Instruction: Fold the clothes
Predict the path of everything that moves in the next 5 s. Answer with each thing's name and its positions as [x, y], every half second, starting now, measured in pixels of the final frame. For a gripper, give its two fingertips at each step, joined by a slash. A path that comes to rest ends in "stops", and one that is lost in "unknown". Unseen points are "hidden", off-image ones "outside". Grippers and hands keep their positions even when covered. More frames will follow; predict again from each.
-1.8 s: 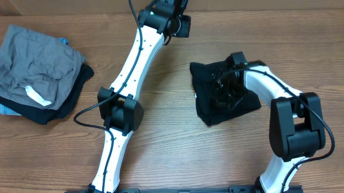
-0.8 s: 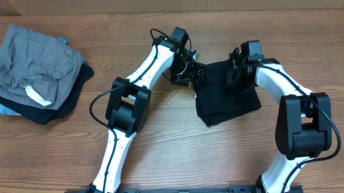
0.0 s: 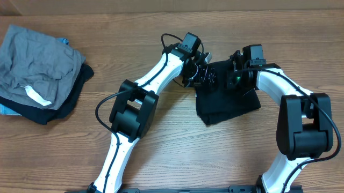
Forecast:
folded black garment: [225, 92] [227, 92] [229, 91] [228, 89] [199, 59] [130, 30] [77, 36] [40, 50] [31, 57] stops
robot's left gripper: [200, 86]/[217, 85] [204, 85]/[224, 86] [208, 87]/[217, 88] [211, 88]/[212, 88] [193, 51]/[194, 51] [120, 13]/[121, 13] [36, 23]/[38, 22] [23, 43]/[24, 42] outside/[5, 56] outside [10, 82]/[10, 82]
robot's right gripper: [224, 83]/[224, 83] [224, 83]/[224, 83] [224, 81]/[224, 81] [228, 72]/[232, 73] [282, 49]/[302, 60] [279, 51]/[302, 63] stops

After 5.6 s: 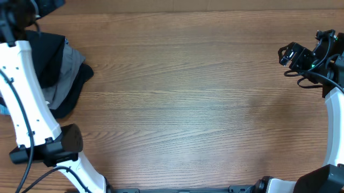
robot's left gripper: [21, 10]/outside [42, 9]/outside [42, 9]/outside [42, 9]/outside [42, 9]/outside [42, 9]/outside [42, 9]/outside [43, 16]/outside [8, 97]/[53, 78] [49, 123]/[83, 108] [75, 108]/[100, 100]
robot's right gripper: [279, 51]/[302, 63] [279, 51]/[302, 63] [264, 82]/[312, 61] [238, 112]/[273, 96] [231, 113]/[261, 101] [232, 113]/[260, 106] stops

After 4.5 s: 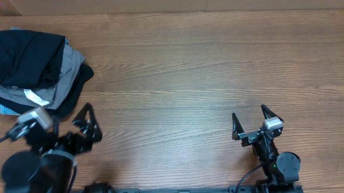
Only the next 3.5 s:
robot's left gripper: [52, 119]/[85, 105] [75, 109]/[101, 101] [80, 113]/[109, 108] [84, 115]/[113, 112] stops

